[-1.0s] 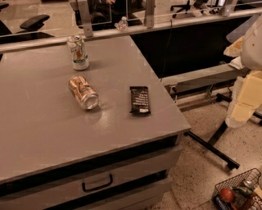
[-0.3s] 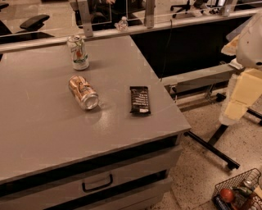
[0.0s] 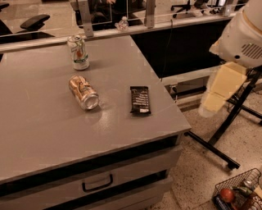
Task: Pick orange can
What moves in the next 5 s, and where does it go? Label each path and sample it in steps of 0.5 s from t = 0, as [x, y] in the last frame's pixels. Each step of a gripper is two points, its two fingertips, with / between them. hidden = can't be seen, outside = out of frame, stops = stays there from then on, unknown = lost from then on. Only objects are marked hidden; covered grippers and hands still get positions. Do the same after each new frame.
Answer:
robot gripper with yellow fingers: [205, 114]/[210, 50] [170, 101]/[192, 52] [157, 96]/[185, 52] [145, 93]/[178, 54] [111, 90]/[153, 59] [76, 91]/[128, 65] [54, 95]/[109, 67] [44, 97]/[99, 68] [48, 96]/[101, 69] [61, 97]/[100, 76] [75, 95]/[96, 82]

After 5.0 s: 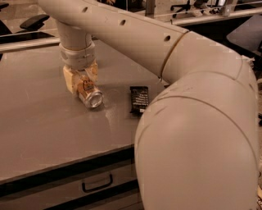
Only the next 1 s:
orange can: [87, 91] [94, 72] [100, 54]
robot gripper with yellow fingers: [75, 95]/[96, 82] [79, 75]/[101, 63] [84, 55]/[106, 43]

